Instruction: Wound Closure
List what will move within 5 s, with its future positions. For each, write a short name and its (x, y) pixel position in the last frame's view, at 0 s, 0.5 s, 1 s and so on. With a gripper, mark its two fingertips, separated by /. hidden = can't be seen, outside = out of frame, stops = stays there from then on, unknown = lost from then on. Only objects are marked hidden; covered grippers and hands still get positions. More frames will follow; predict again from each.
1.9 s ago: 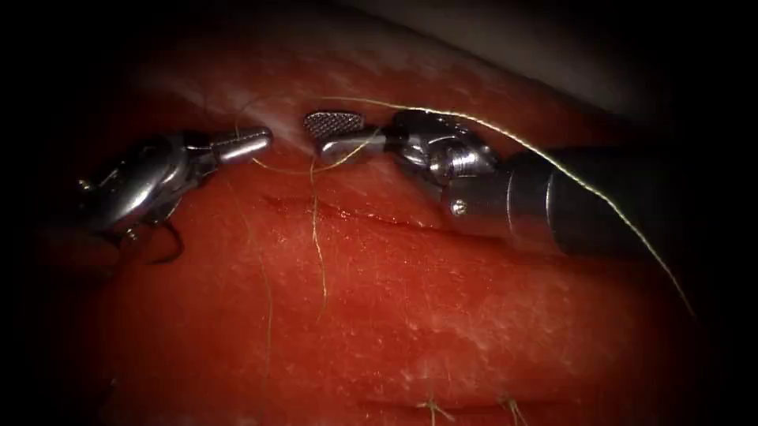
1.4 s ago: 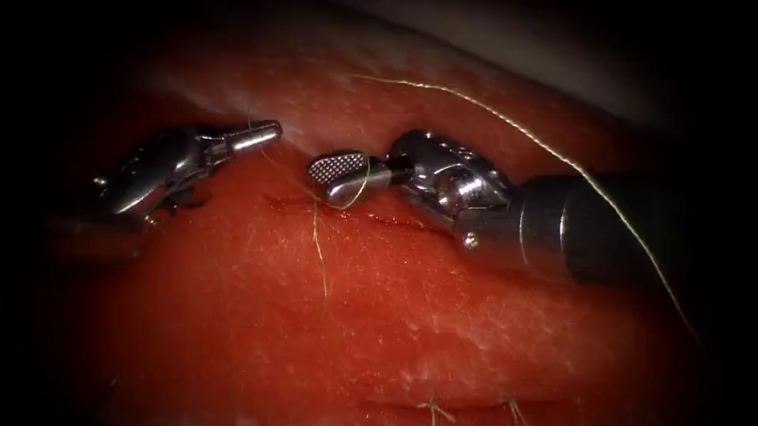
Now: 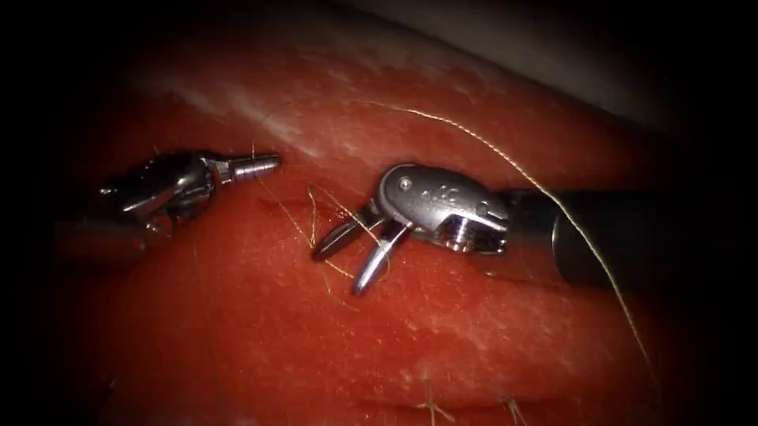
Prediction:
curved suture needle: (184, 207) (177, 209) (173, 222) (178, 266) hidden hidden hidden hidden hidden (246, 354) (247, 350)
yellow-green suture thread: (355, 189) (355, 189) (354, 190) (349, 203) (347, 241) (345, 279) (345, 284) (349, 241) (353, 198) (357, 170) (362, 169)
left gripper: (280, 157)/(280, 164) (268, 163)/(268, 170) (252, 191)/(252, 198) (220, 285)/(220, 292) outside outside outside outside outside (368, 67)/(368, 78) (346, 55)/(346, 64)
right gripper: (314, 257)/(355, 293) (301, 282)/(324, 303) (295, 292)/(302, 299) (312, 242)/(318, 250) (314, 218)/(319, 226) (315, 193)/(320, 201) (316, 179)/(320, 187) (316, 179)/(318, 188) (315, 180)/(315, 188) (308, 187)/(306, 195) (295, 194)/(293, 203)

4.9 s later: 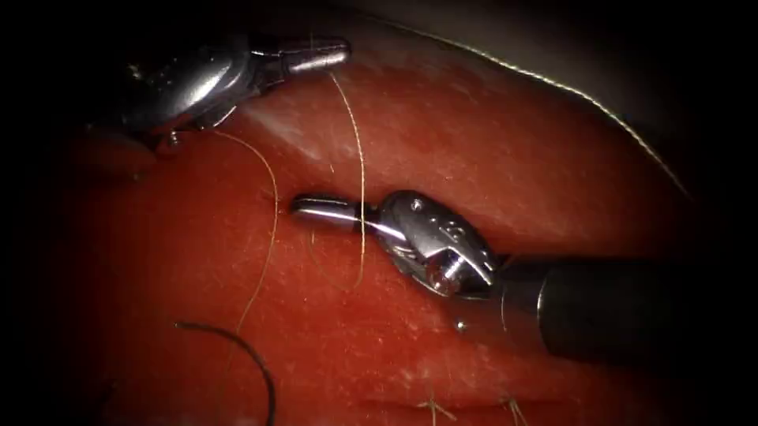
curved suture needle: (246, 354) (250, 334) (253, 315) (263, 308) (263, 308) (263, 308) (263, 308) (238, 291) (200, 264) stops
yellow-green suture thread: (359, 166) (373, 183) (387, 201) (386, 217) (381, 217) (380, 213) (375, 202) (392, 184) (419, 167) (397, 189) (391, 195)
left gripper: (349, 45)/(349, 54) (333, 93)/(333, 104) (316, 142)/(316, 153) (333, 209)/(332, 219) (335, 215)/(333, 226) (334, 214)/(332, 225) (304, 187)/(302, 197) (281, 120)/(280, 129) (276, 44)/(275, 51) outside outside
right gripper: (293, 201)/(290, 209) (307, 167)/(303, 177) (321, 134)/(316, 144) (324, 118)/(316, 142) (329, 125)/(297, 160) (335, 129)/(299, 158) (321, 146)/(304, 161) (311, 167)/(306, 175) (307, 191)/(302, 199) (304, 254)/(300, 264) (304, 265)/(299, 275)

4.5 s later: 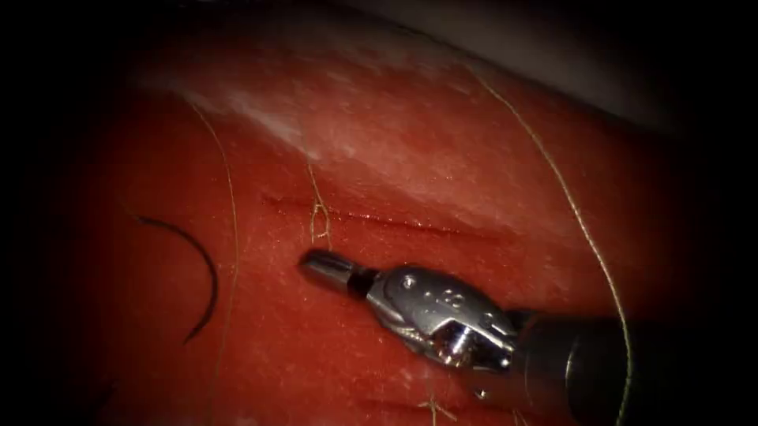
yellow-green suture thread: (397, 189) (391, 195) (386, 200) (394, 206) (397, 221) (387, 230) (371, 231) (362, 226) (359, 225) (357, 225) (364, 228)
right gripper: (304, 254)/(300, 264) (304, 265)/(299, 275) (303, 276)/(299, 285) (328, 251)/(308, 294) (344, 202)/(318, 259) (327, 166)/(301, 220) (300, 153)/(270, 205) (275, 144)/(248, 192) (261, 145)/(232, 194) (250, 153)/(234, 182) (264, 151)/(256, 169)

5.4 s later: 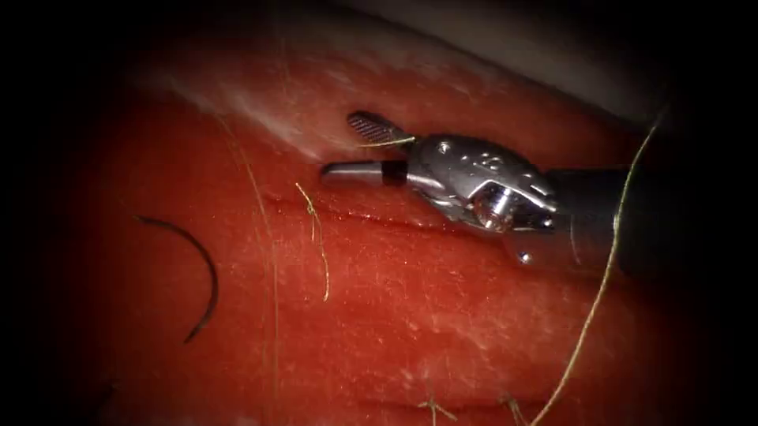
yellow-green suture thread: (397, 243) (367, 278) (351, 299) (341, 306) (339, 302) (360, 306) (397, 314) (391, 314) (302, 308) stops
left gripper: outside outside outside (340, 14)/(343, 69) (334, 60)/(331, 117) (337, 129)/(327, 185) (348, 194)/(334, 246) (338, 215)/(321, 263) (336, 250)/(316, 288) (342, 260)/(323, 293) (347, 269)/(329, 299)
right gripper: (348, 117)/(321, 172) (501, 161)/(477, 213) (542, 155)/(517, 210) (609, 152)/(580, 210) outside outside (540, 224)/(554, 354) (435, 296)/(443, 414) outside outside outside

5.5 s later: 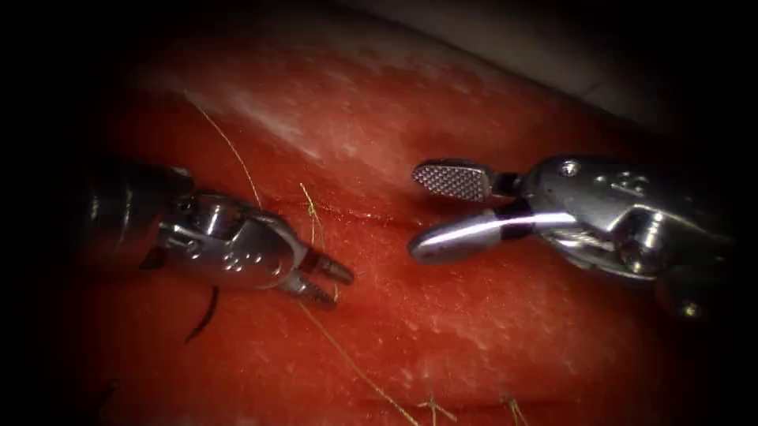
yellow-green suture thread: (306, 310) (303, 305) (301, 300) (298, 297) stops
left gripper: (353, 279)/(335, 304) (346, 268)/(337, 283) (326, 247)/(321, 256) (301, 224)/(296, 234) (301, 222)/(296, 232) (302, 224)/(297, 233) (286, 226)/(280, 235) (219, 238)/(215, 248) (147, 254)/(144, 265) outside (156, 198)/(137, 254)
right gripper: (413, 174)/(410, 250) (394, 187)/(391, 267) (358, 201)/(358, 281) (307, 202)/(308, 277) (269, 183)/(265, 253) (240, 183)/(238, 248) (252, 184)/(248, 229) (312, 158)/(304, 230) (398, 146)/(386, 225) (424, 152)/(412, 233) (463, 161)/(452, 241)

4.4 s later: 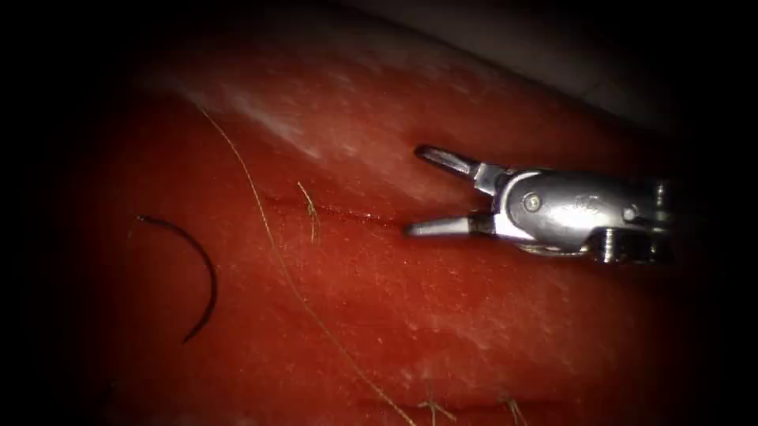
curved suture needle: (200, 264) (200, 264) (200, 264) (204, 269) (209, 275) (206, 271) (201, 255) (274, 246) (333, 228) (340, 241) (342, 245)
yellow-green suture thread: (296, 293) (296, 293) (296, 293) (294, 290) (291, 285) (269, 260) (261, 235) (299, 207) (340, 201) (348, 199) (351, 199)
left gripper: outside (156, 198)/(137, 254) (191, 235)/(168, 282) (218, 268)/(194, 308) (240, 296)/(217, 332) (235, 318)/(226, 335) (232, 309)/(227, 322) (304, 311)/(297, 325) (359, 291)/(349, 305) (365, 302)/(356, 316) (367, 308)/(358, 319)
right gripper: (416, 150)/(404, 231) (455, 159)/(444, 240) (457, 187)/(451, 271) (456, 193)/(451, 278) (457, 194)/(451, 277) (454, 195)/(448, 278) (448, 181)/(436, 264) (415, 153)/(412, 217) (362, 148)/(359, 209) (332, 150)/(327, 211) (314, 166)/(303, 220)

